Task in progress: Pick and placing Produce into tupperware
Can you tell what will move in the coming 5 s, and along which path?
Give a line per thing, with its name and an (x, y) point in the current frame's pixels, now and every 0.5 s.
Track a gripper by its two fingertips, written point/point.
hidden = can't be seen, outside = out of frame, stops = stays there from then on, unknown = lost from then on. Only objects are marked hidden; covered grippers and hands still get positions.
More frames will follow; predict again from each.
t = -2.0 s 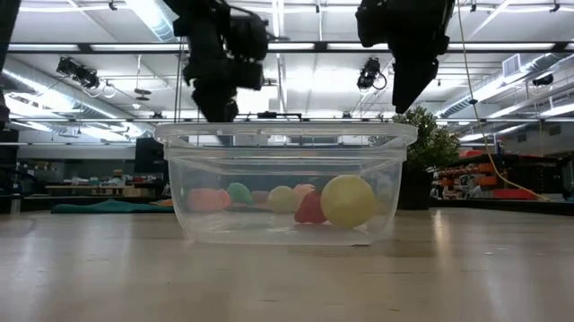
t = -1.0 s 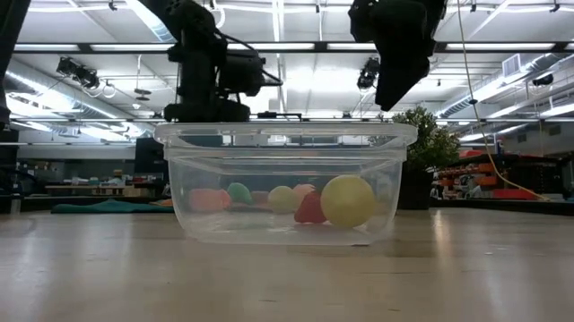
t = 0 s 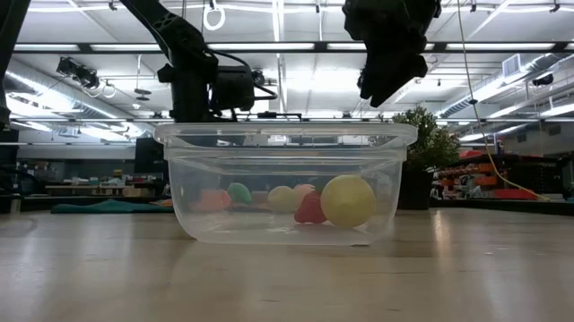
orange toy carrot: (205, 200) (205, 201) (205, 201) (211, 181) (239, 122) (273, 93) (307, 74) (321, 79) (293, 121) (280, 175) (283, 178)
red toy strawberry: (311, 207) (311, 207) (311, 207) (311, 207) (311, 207) (311, 207) (311, 207) (311, 207) (312, 207) (318, 207) (327, 207)
robot's left gripper: (208, 200)/(197, 201) (207, 200)/(199, 201) (205, 200)/(198, 201) (212, 177)/(206, 176) (238, 121)/(236, 114) (265, 79)/(261, 67) (318, 40)/(320, 14) (315, 96)/(317, 70) (289, 131)/(295, 116) (275, 183)/(289, 176) (279, 183)/(295, 177)
robot's right gripper: (363, 99)/(370, 105) (362, 98)/(369, 104) (362, 98)/(369, 104) (364, 99)/(371, 105) (404, 93)/(410, 97) (439, 61)/(447, 65) (447, 63)/(454, 66) (461, 65)/(466, 67) stops

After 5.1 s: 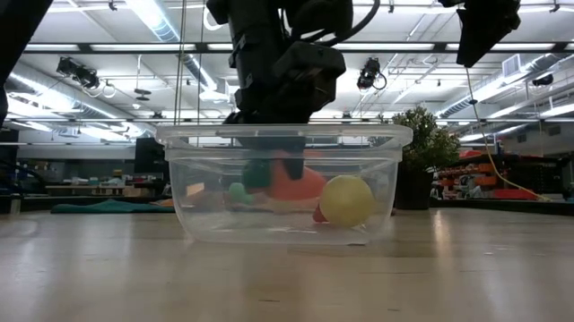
orange toy carrot: (283, 179) (281, 197) (280, 202) stops
robot's left gripper: (280, 183)/(297, 177) (286, 182)/(306, 173) (310, 106)/(328, 93) (271, 138)/(291, 131) (274, 147)/(297, 139) (265, 177)/(298, 172) (268, 192)/(304, 189) (266, 199)/(301, 199) (267, 199)/(302, 199) (271, 199)/(298, 199) (274, 198)/(293, 198)
robot's right gripper: (460, 65)/(466, 67) (460, 65)/(466, 67) (460, 65)/(466, 67) (453, 63)/(459, 65) (451, 62)/(457, 65) stops

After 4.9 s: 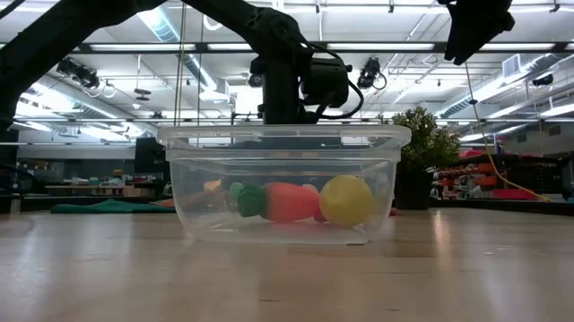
yellow toy lemon: hidden hidden (277, 186) (286, 123) (298, 81) (310, 48) (283, 93) (252, 170) (257, 171) (240, 201) (240, 201)
robot's left gripper: (274, 198)/(293, 199) (274, 199)/(294, 197) (269, 193)/(287, 189) (281, 127)/(296, 114) (290, 84)/(310, 59) (301, 64)/(323, 32) (279, 110)/(292, 88) (257, 170)/(265, 160) (263, 172)/(267, 161) (250, 201)/(247, 196) (251, 202)/(247, 197)
robot's right gripper: (448, 61)/(454, 64) (448, 61)/(455, 64) (456, 64)/(462, 66) (467, 58)/(474, 60) (472, 56)/(479, 59) (484, 50)/(488, 56) (499, 34)/(503, 44) (498, 34)/(501, 46) (508, 35)/(509, 47) stops

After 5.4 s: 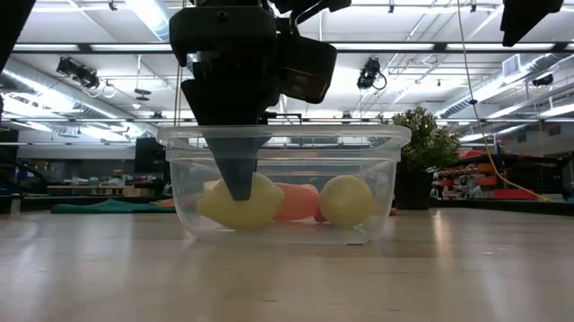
robot's left gripper: (250, 203)/(246, 197) (284, 150)/(287, 134) (277, 119)/(297, 109) (262, 136)/(282, 131) (248, 143)/(256, 139) (257, 148)/(252, 144) (231, 182)/(227, 176) (252, 181)/(245, 180) (251, 181)/(246, 176) (233, 200)/(226, 198) (233, 200)/(227, 198)
robot's right gripper: (506, 33)/(506, 45) (506, 33)/(506, 45) (517, 24)/(516, 38) (505, 22)/(505, 34) (469, 23)/(469, 33) (425, 31)/(432, 41) (405, 36)/(415, 45) stops

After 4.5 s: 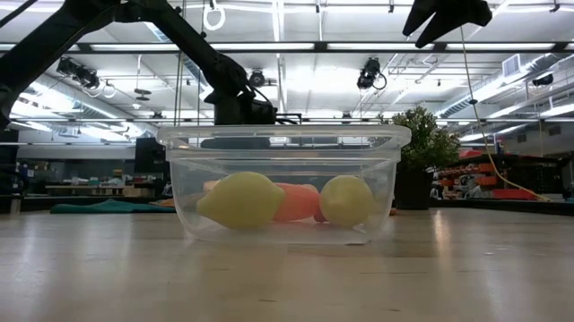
green toy lime: hidden hidden hidden hidden (262, 140) (288, 118) (307, 100) (296, 102) (283, 122) (274, 171) (283, 174)
robot's left gripper: (233, 200)/(226, 198) (233, 200)/(227, 198) (249, 180)/(245, 178) (252, 156)/(259, 151) (262, 150)/(267, 143) (288, 135)/(298, 121) (301, 119)/(322, 97) (279, 121)/(307, 108) (267, 134)/(302, 123) (262, 180)/(297, 172) (270, 186)/(307, 177)
robot's right gripper: (405, 36)/(414, 45) (405, 36)/(414, 45) (406, 37)/(415, 46) (410, 41)/(419, 49) (428, 45)/(436, 51) (464, 33)/(470, 41) stops

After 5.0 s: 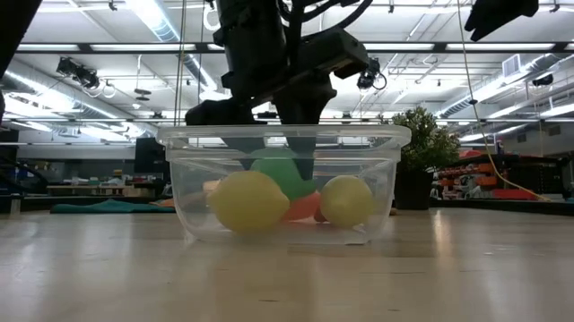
green toy lime: (283, 174) (289, 195) (293, 196) stops
robot's left gripper: (270, 186)/(307, 177) (268, 187)/(312, 175) (289, 167)/(333, 148) (310, 100)/(335, 87) (294, 114)/(311, 105) (277, 119)/(287, 115) (269, 116)/(277, 112) (246, 102)/(252, 98) (231, 84)/(236, 80) (210, 91)/(215, 87) (211, 86)/(216, 80)
robot's right gripper: (468, 31)/(472, 39) (468, 31)/(473, 39) (469, 32)/(472, 39) (469, 32)/(473, 39) (469, 32)/(473, 39) (458, 29)/(463, 37) (414, 47)/(421, 54) (364, 71)/(371, 79) (332, 107)/(340, 113) (307, 115)/(313, 120) (302, 152)/(309, 157)

